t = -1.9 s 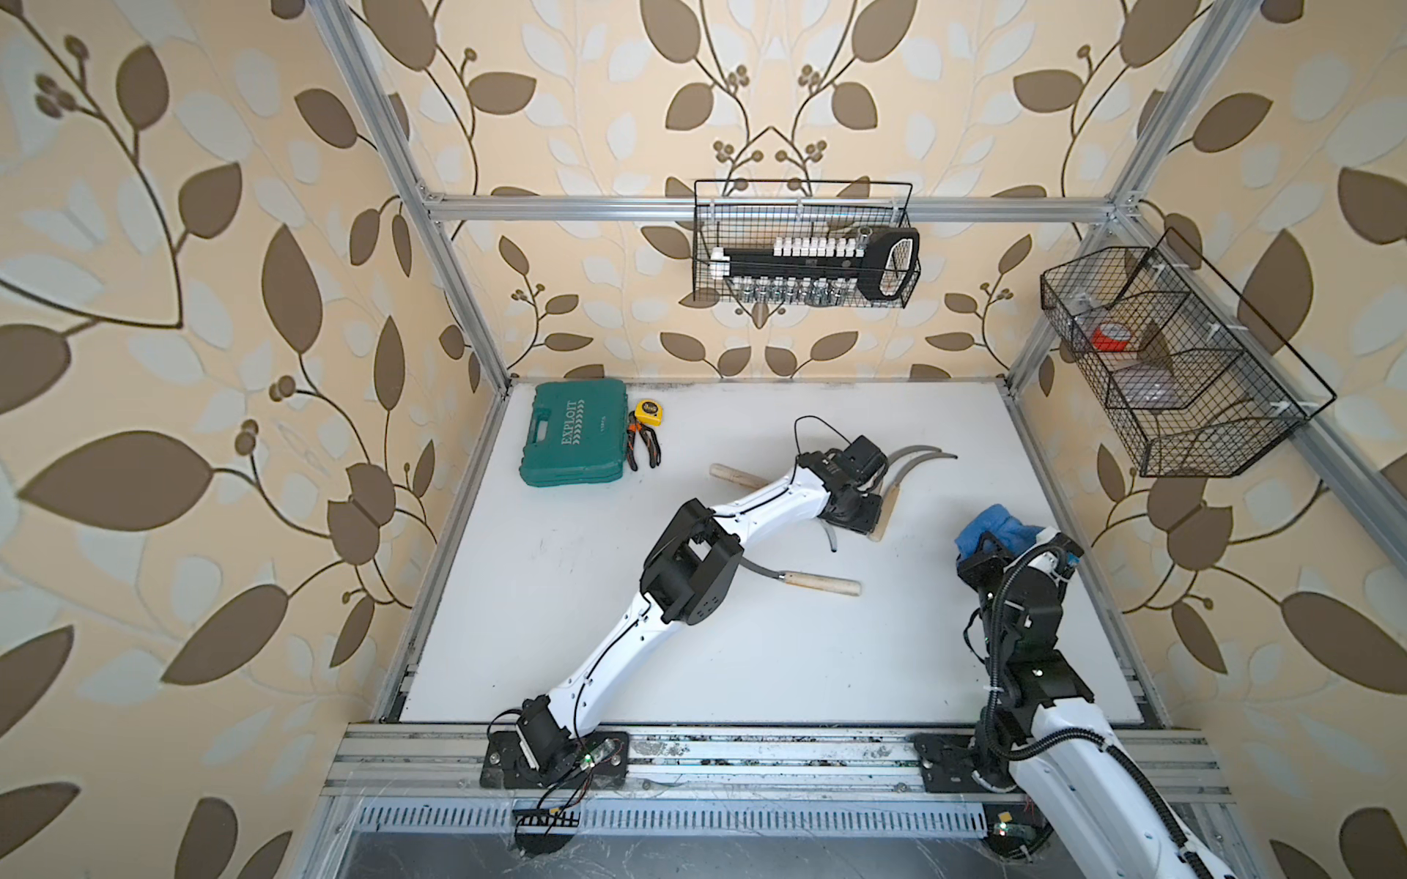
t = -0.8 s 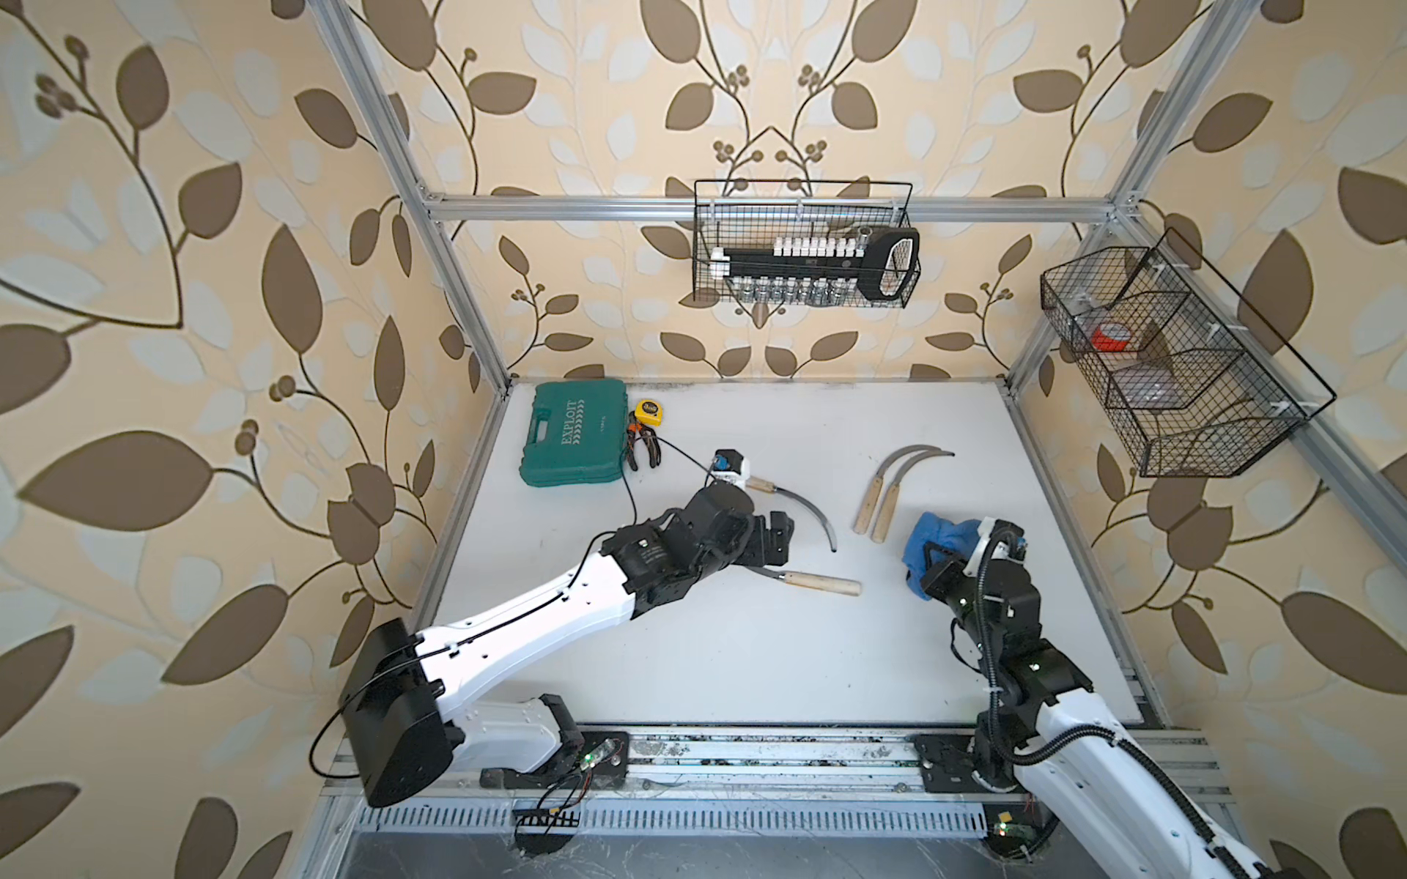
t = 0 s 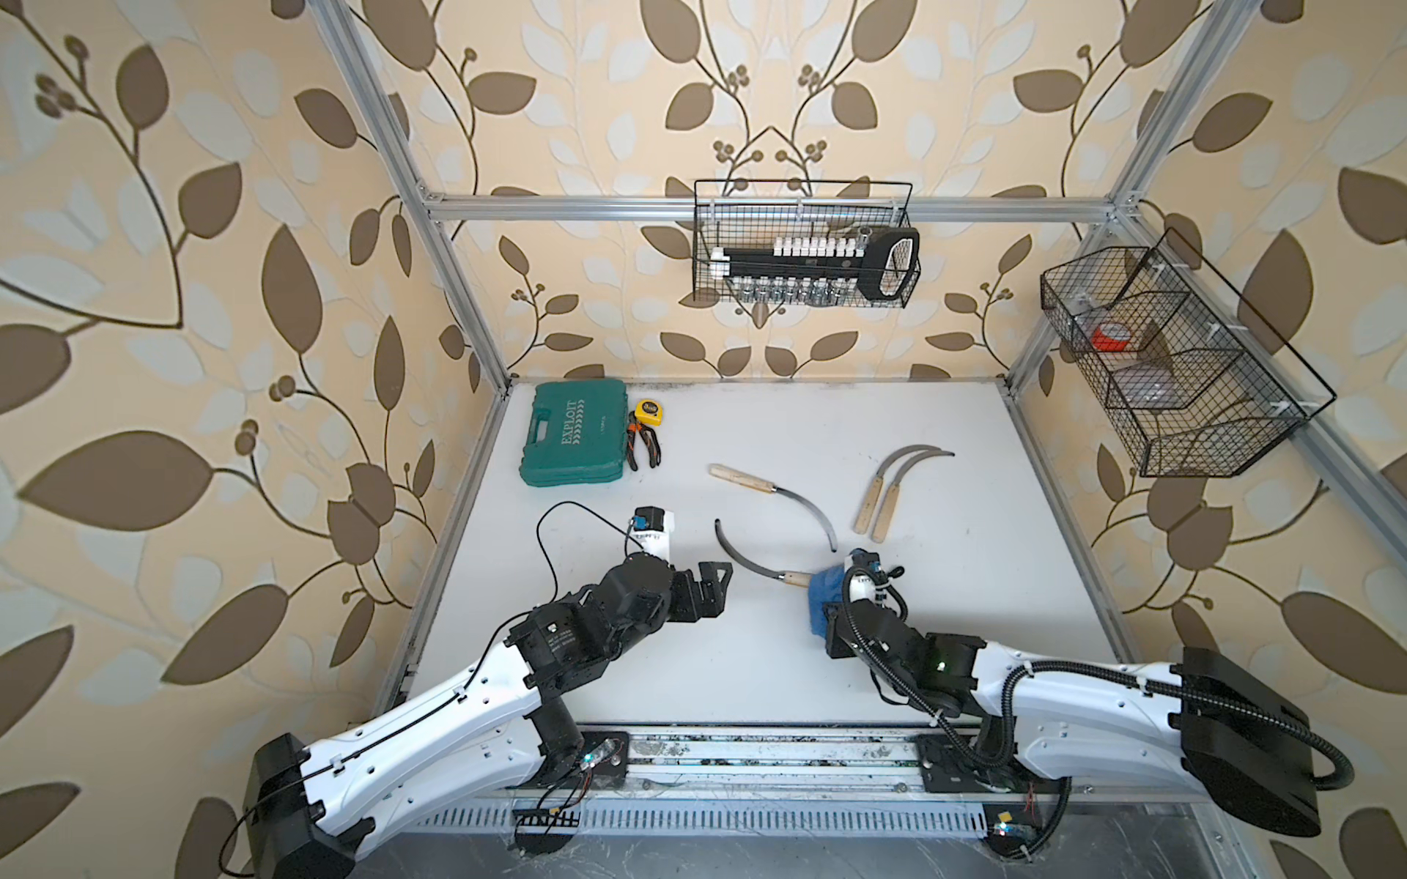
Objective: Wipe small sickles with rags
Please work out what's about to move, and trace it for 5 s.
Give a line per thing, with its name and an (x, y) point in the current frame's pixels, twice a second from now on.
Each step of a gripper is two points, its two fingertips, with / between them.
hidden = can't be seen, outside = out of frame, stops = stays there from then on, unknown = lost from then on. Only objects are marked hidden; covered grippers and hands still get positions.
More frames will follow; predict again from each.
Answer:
blue rag: (831, 602) (780, 615) (811, 581) (898, 550) (904, 554) (907, 555) (913, 559) (908, 569) (857, 563) (799, 546) (777, 561)
small sickle with wooden handle: (787, 574) (785, 565) (796, 571) (796, 571) (796, 571) (796, 572) (800, 573) (760, 568) (757, 560) (775, 560) (780, 564)
robot's left gripper: (675, 570)/(730, 568) (674, 581)/(730, 578) (681, 589)/(734, 587) (720, 645)/(769, 657) (766, 643)/(803, 652) (770, 636)/(793, 642) (771, 634)/(786, 638) (738, 612)/(754, 615) (713, 604)/(728, 609) (736, 597)/(749, 607) (742, 598)/(755, 609)
robot's right gripper: (827, 606)/(832, 606) (771, 619)/(775, 617) (794, 577)/(798, 576) (890, 546)/(895, 547) (896, 551)/(901, 553) (898, 556)/(903, 557) (903, 557)/(908, 559) (897, 566)/(902, 567) (853, 554)/(857, 554) (787, 553)/(791, 552) (758, 582)/(762, 580)

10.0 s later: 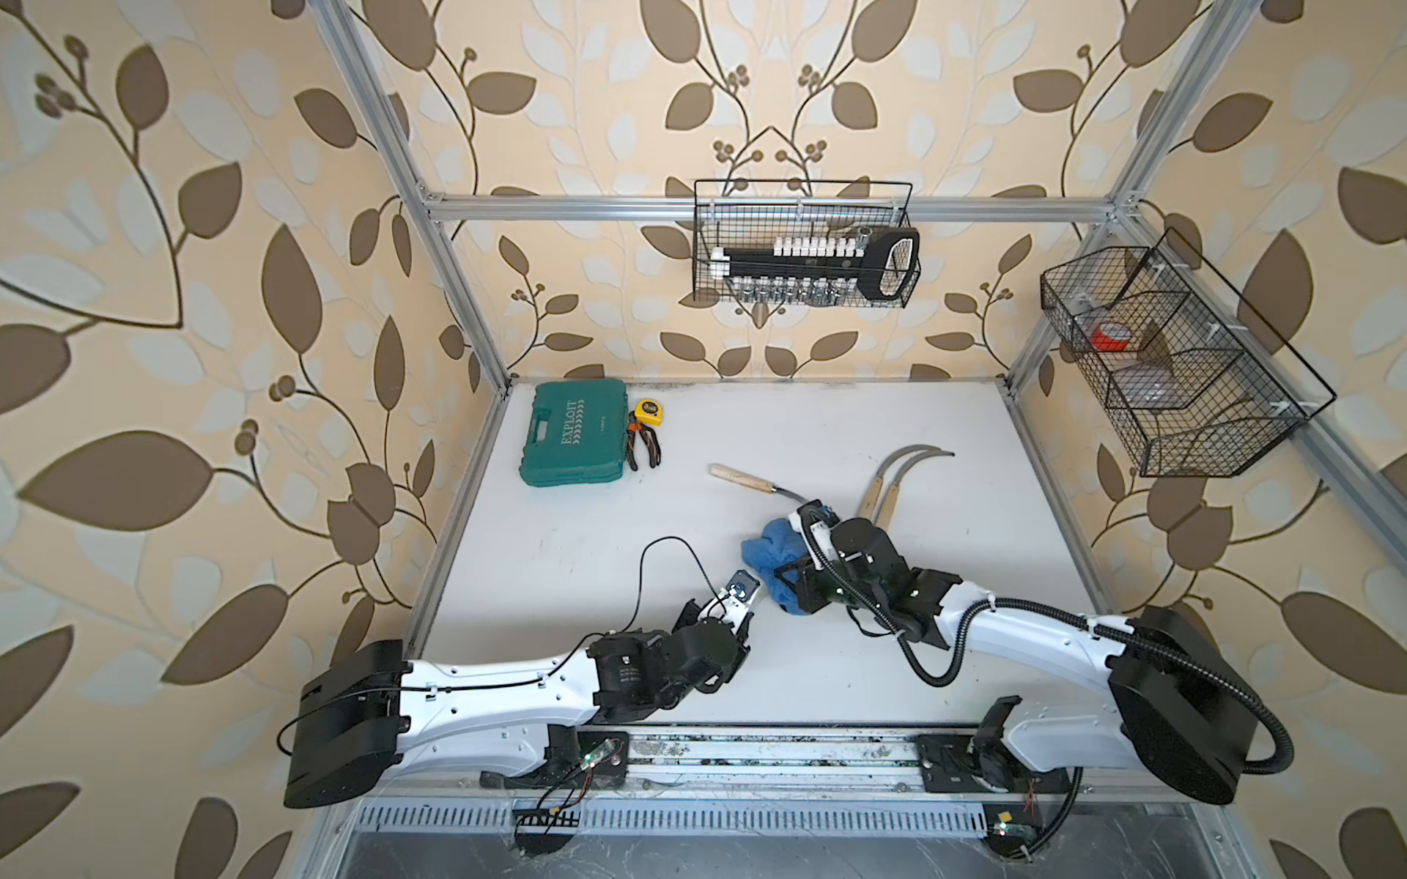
blue rag: (778, 565) (781, 564) (787, 558) (836, 545) (856, 532) (845, 536) (828, 548) (847, 563) stops
small sickle with wooden handle: (767, 567) (767, 566) (767, 563) (797, 576) (821, 590) (826, 594) (822, 591) (813, 588) (809, 580) stops
robot's left gripper: (737, 605)/(749, 615) (732, 607)/(744, 617) (729, 595)/(742, 605) (748, 599)/(759, 611) (767, 622)/(776, 636) (770, 619)/(779, 633) (769, 616)/(778, 630) (762, 616)/(771, 630) stops
robot's right gripper: (776, 574)/(780, 572) (746, 605)/(750, 601) (788, 574)/(792, 571) (847, 540)/(852, 540) (857, 531)/(862, 531) (817, 556)/(822, 555) (829, 556)/(834, 555) (861, 563)/(866, 564) (867, 569)/(873, 570) (795, 570)/(800, 569) (869, 572)/(875, 573)

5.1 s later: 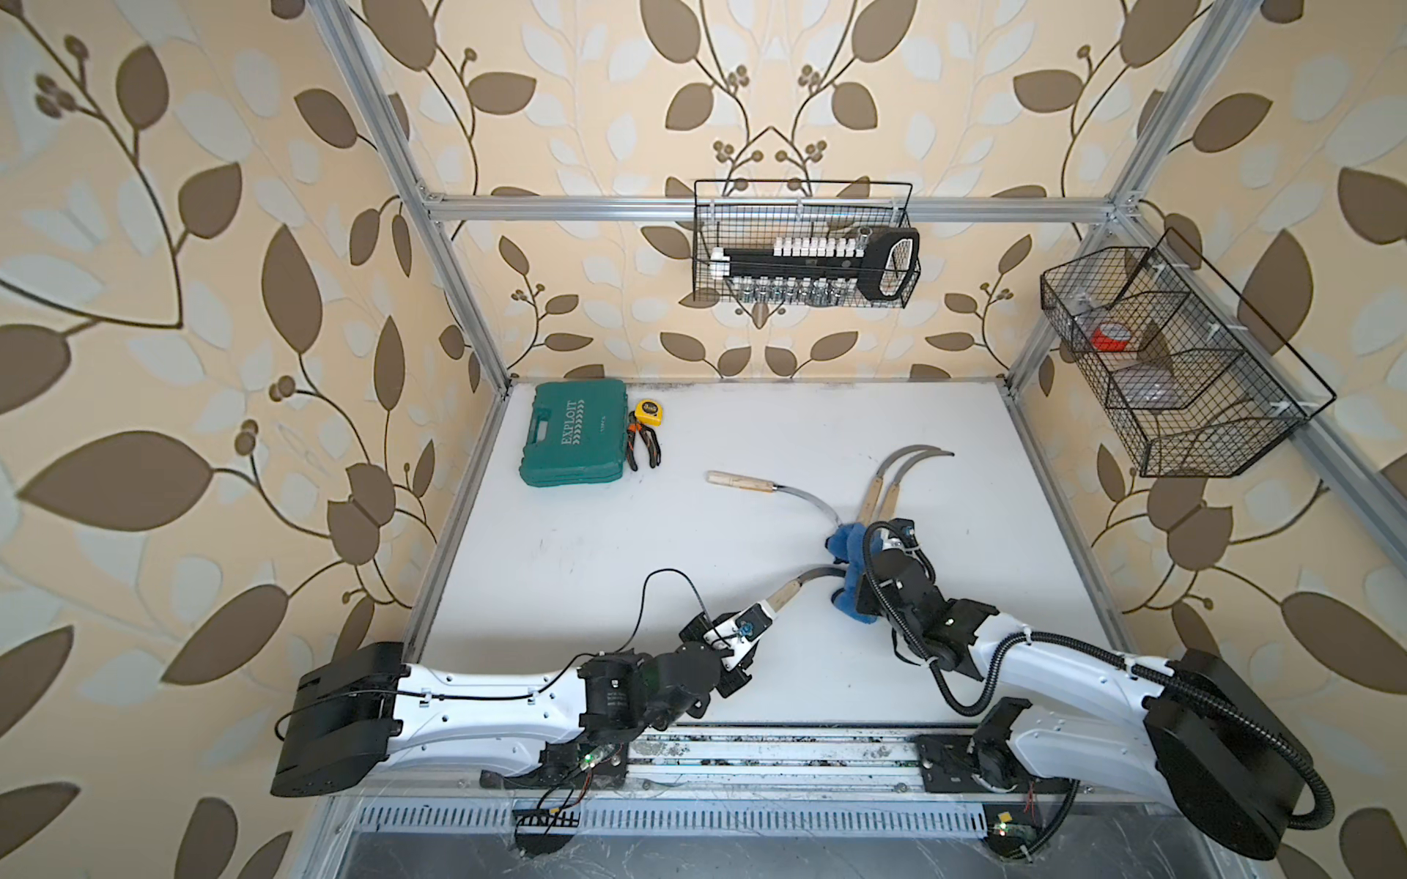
blue rag: (855, 569) (798, 560) (829, 567) (825, 570) (821, 573) (849, 553) (886, 527) (875, 535) (864, 542) (868, 548) (882, 554)
robot's right gripper: (865, 572)/(870, 573) (798, 573)/(803, 572) (841, 565)/(846, 566) (809, 576)/(814, 575) (831, 570)/(836, 570) (815, 577)/(820, 576) (879, 527)/(884, 528) (820, 537)/(825, 536) (842, 548)/(847, 547) (877, 549)/(882, 550) (884, 554)/(890, 555)

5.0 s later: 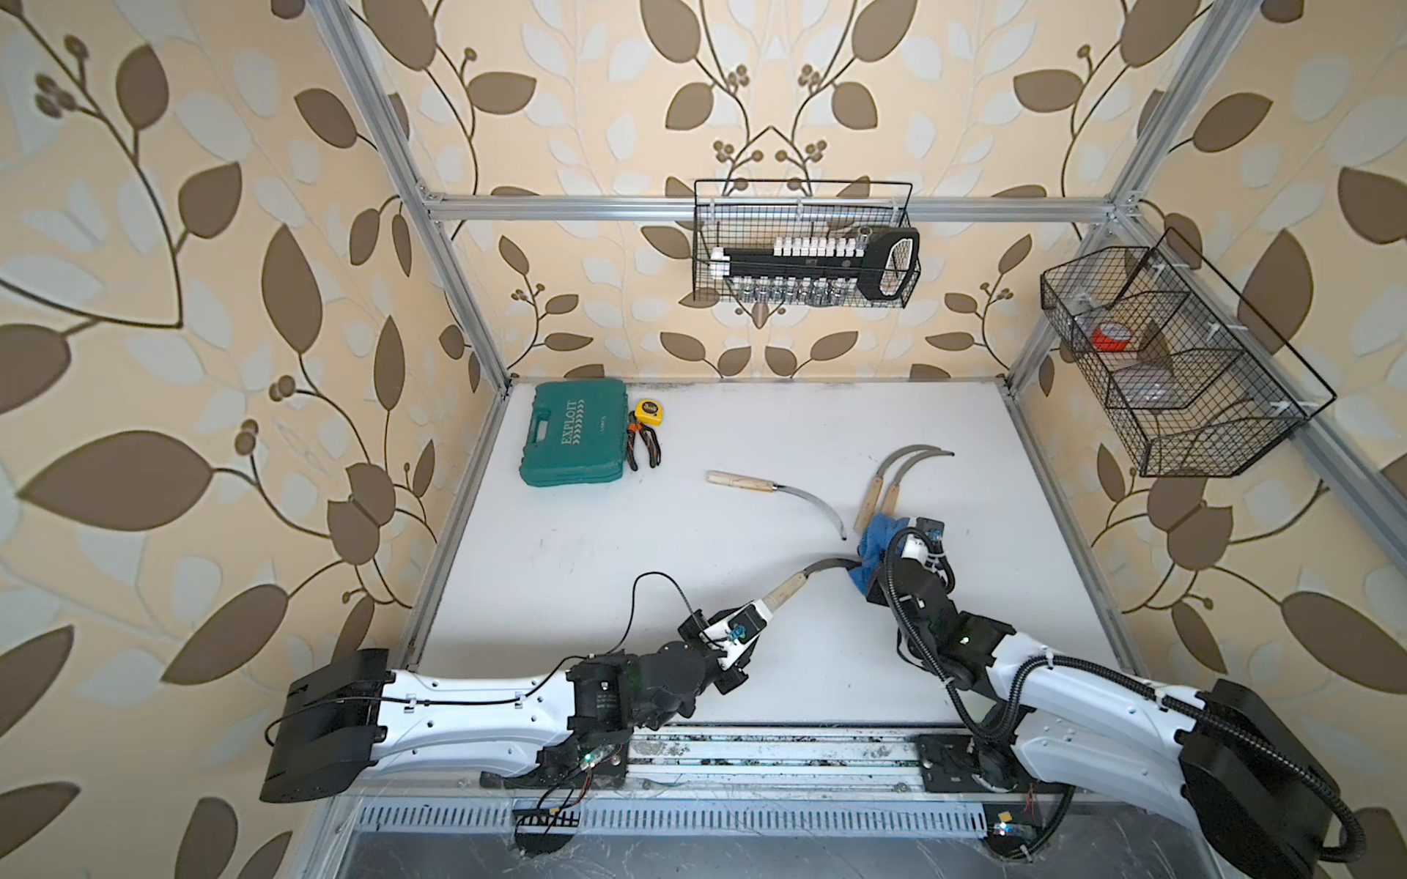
blue rag: (882, 554) (805, 536) (838, 536) (872, 536) (881, 548) (845, 569) (813, 569) (831, 556) (832, 568) (853, 564) (832, 555)
small sickle with wooden handle: (800, 578) (800, 574) (788, 562) (777, 550) (757, 535) (746, 524) (761, 526) stops
robot's left gripper: (755, 606)/(765, 620) (752, 605)/(763, 618) (752, 606)/(762, 619) (749, 605)/(759, 619) (716, 574)/(730, 582) (693, 551)/(708, 555) (720, 555)/(735, 558) (722, 556)/(736, 559) (725, 550)/(739, 552) (711, 577)/(725, 579) (725, 545)/(740, 547)
robot's right gripper: (884, 554)/(890, 555) (801, 549)/(806, 548) (845, 543)/(850, 543) (880, 553)/(885, 554) (899, 551)/(904, 553) (833, 584)/(837, 584) (809, 576)/(814, 575) (822, 565)/(827, 564) (840, 565)/(845, 564) (870, 567)/(875, 566) (808, 582)/(812, 580)

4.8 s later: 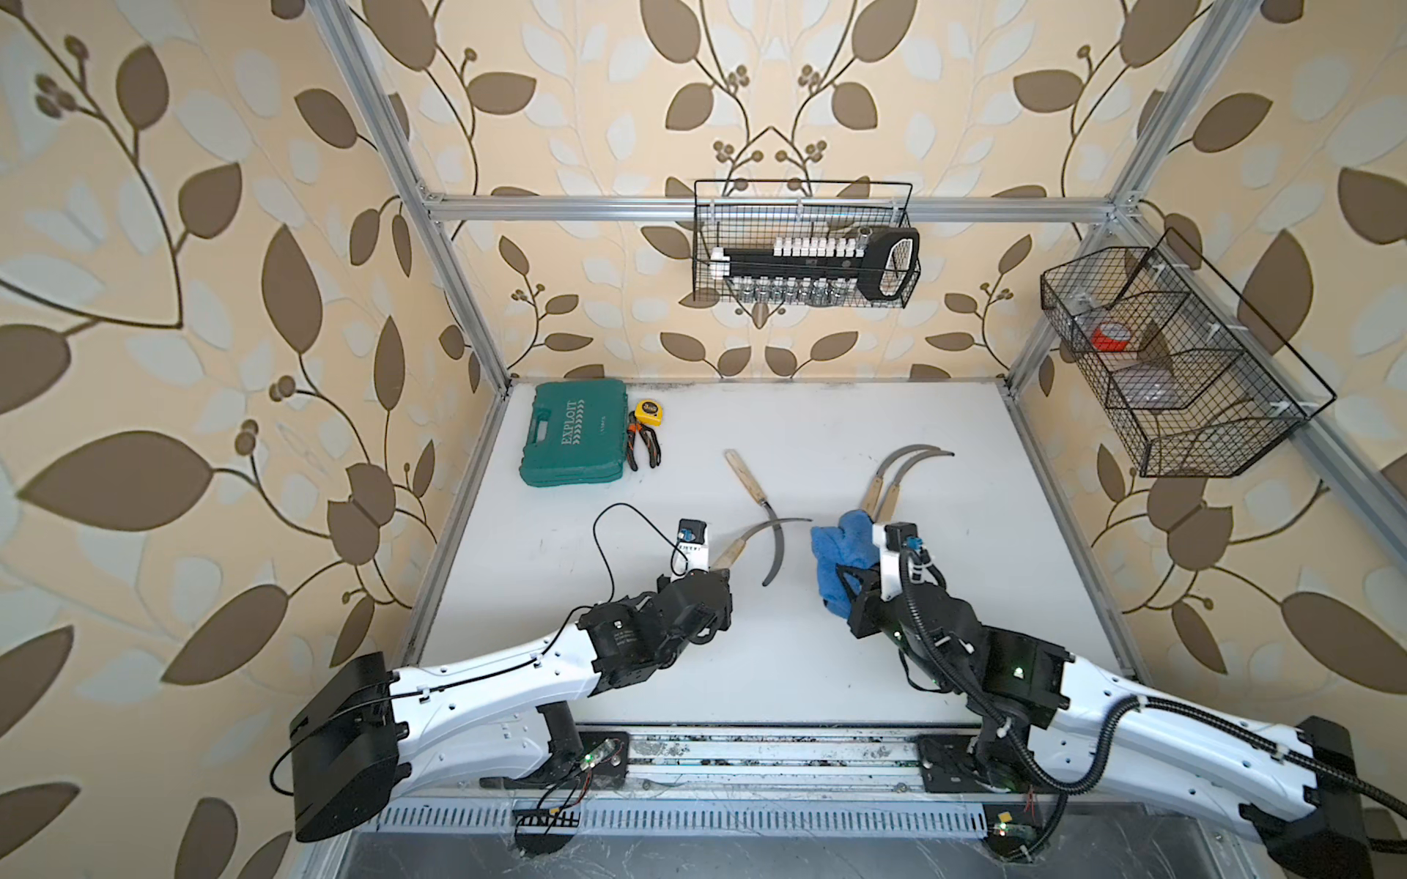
blue rag: (846, 560) (810, 548) (791, 528) (785, 522) (781, 528) (778, 520) (774, 514) (770, 510) (771, 525) (750, 566) (749, 563)
small sickle with wooden handle: (747, 536) (779, 510) (789, 504) (786, 500) (783, 486) (771, 463) (757, 455) (743, 452) (737, 437) stops
robot's left gripper: (711, 571)/(725, 573) (739, 509)/(754, 510) (742, 549)/(756, 551) (721, 507)/(735, 507) (740, 509)/(753, 510) (736, 543)/(748, 544) (745, 553)/(757, 553) (745, 552)/(756, 553) (736, 528)/(747, 529) stops
robot's right gripper: (840, 567)/(845, 566) (787, 575)/(792, 573) (786, 516)/(790, 515) (797, 525)/(801, 524) (774, 530)/(778, 529) (765, 513)/(769, 512) (759, 514)/(763, 513) (756, 512)/(760, 511) (765, 521)/(769, 519) (731, 559)/(734, 556) (723, 565)/(727, 563)

